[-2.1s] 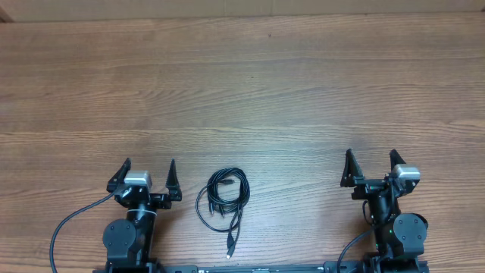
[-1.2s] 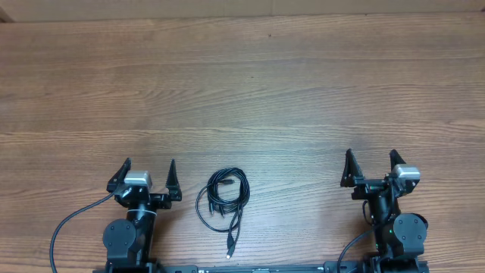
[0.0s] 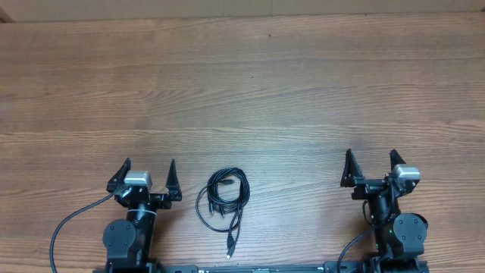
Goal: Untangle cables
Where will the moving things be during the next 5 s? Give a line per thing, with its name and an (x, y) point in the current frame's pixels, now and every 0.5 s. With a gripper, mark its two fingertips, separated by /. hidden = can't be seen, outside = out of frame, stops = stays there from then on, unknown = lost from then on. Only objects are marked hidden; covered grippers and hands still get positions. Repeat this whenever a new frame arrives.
robot's left gripper: (133, 160)/(173, 161) (133, 160)/(173, 161) (133, 160)/(173, 161) (133, 160)/(173, 161) (133, 160)/(173, 161) (132, 161)/(172, 162) (130, 158)/(173, 162) (148, 155)/(186, 161) (154, 151)/(192, 160) (152, 154)/(190, 159) (151, 158)/(188, 162)

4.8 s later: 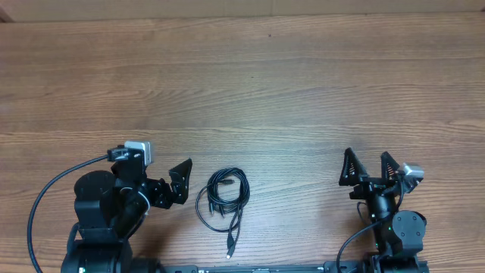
tangled black cable bundle: (226, 199) (226, 199) (226, 199) (226, 199) (226, 199) (226, 199) (226, 199) (226, 199) (226, 199) (235, 188) (245, 177)
robot's left gripper: (153, 157)/(190, 161) (153, 162)/(189, 163) (153, 156)/(189, 156) (153, 161)/(189, 158) (164, 161)/(197, 160) (172, 162)/(201, 162) (201, 155)/(232, 162) (193, 185)/(217, 190) (209, 161)/(228, 174) (219, 167)/(226, 175) (226, 149)/(235, 155)

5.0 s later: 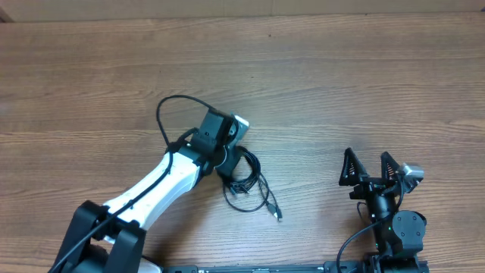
tangled black cable bundle: (245, 177) (245, 177) (246, 174) (247, 171) (246, 170) (244, 168) (244, 166) (244, 164) (244, 160) (244, 156) (247, 155)
robot's left gripper: (226, 149)/(235, 155) (222, 149)/(235, 153) (226, 159)/(227, 159) (226, 154)/(227, 154) (230, 157)/(231, 157) (198, 166)/(231, 158) (202, 153)/(232, 161) (208, 158)/(224, 160) (215, 163)/(215, 163) (216, 145)/(217, 145) (214, 144)/(214, 144)

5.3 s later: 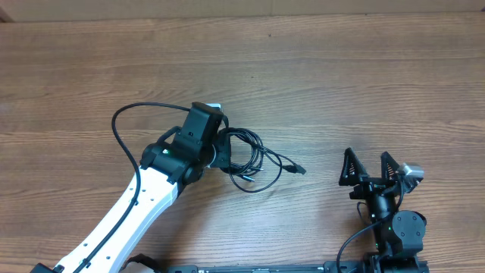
tangled black cable bundle: (249, 155) (255, 158) (257, 159) (262, 161) (263, 148) (247, 134) (246, 142) (250, 156) (255, 169) (253, 163) (260, 160)
robot's left gripper: (220, 146)/(221, 146) (226, 149)/(226, 149) (226, 151)/(226, 151) (235, 147)/(235, 147) (233, 129)/(233, 129) (206, 126)/(206, 126) (249, 134)/(249, 134) (280, 126)/(280, 126) (250, 144)/(250, 144) (230, 142)/(231, 142) (236, 141)/(236, 141)
robot's right gripper: (349, 150)/(382, 154) (349, 150)/(382, 154) (349, 150)/(382, 154) (349, 150)/(382, 154) (349, 150)/(381, 154) (335, 156)/(349, 155) (325, 168)/(329, 161) (307, 181)/(307, 180) (304, 181)/(313, 176) stops

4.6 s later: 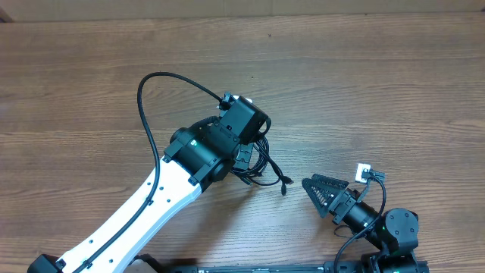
tangled black cable bundle: (252, 161) (261, 159) (281, 166) (280, 170) (284, 171) (293, 162) (306, 153) (315, 146) (282, 144) stops
robot's left gripper: (230, 142)/(231, 142) (241, 143)/(241, 143) (266, 149)/(266, 149) (269, 146)/(269, 147) (271, 148)/(271, 148) (284, 138)/(284, 139) (282, 127)/(282, 127) (223, 97)/(224, 97) (243, 105)/(254, 119) (258, 97)/(271, 110) (259, 110)/(271, 124)
robot's right gripper: (304, 181)/(313, 176) (304, 181)/(313, 176) (309, 175)/(318, 167) (308, 162)/(329, 161) (300, 158)/(312, 162) (296, 159)/(305, 162) (322, 159)/(322, 159) (305, 132)/(305, 132) (287, 146)/(287, 146) (287, 148)/(287, 148) (284, 149)/(284, 149)

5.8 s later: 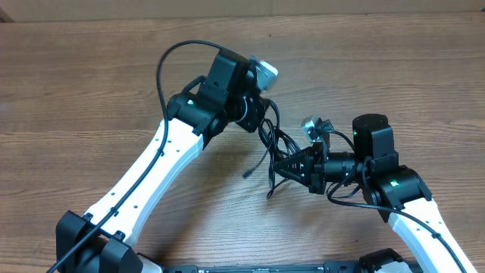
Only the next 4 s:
tangled black cable bundle: (276, 144) (244, 131) (223, 121) (242, 122) (262, 123) (256, 131) (238, 142) (235, 152) (237, 157)
robot's left gripper: (260, 103)/(260, 103) (219, 84)/(220, 83) (246, 90)/(247, 90) (262, 99)/(262, 100) (264, 98)/(264, 98) (264, 100)/(264, 100) (244, 93)/(244, 93) (253, 107)/(253, 107) (237, 110)/(237, 109)
robot's right gripper: (275, 168)/(275, 168) (290, 163)/(292, 162) (287, 134)/(303, 131) (280, 120)/(295, 114) (277, 105)/(285, 103) (340, 89)/(340, 89) (304, 134)/(339, 141) (301, 140)/(335, 146) (300, 140)/(335, 146)

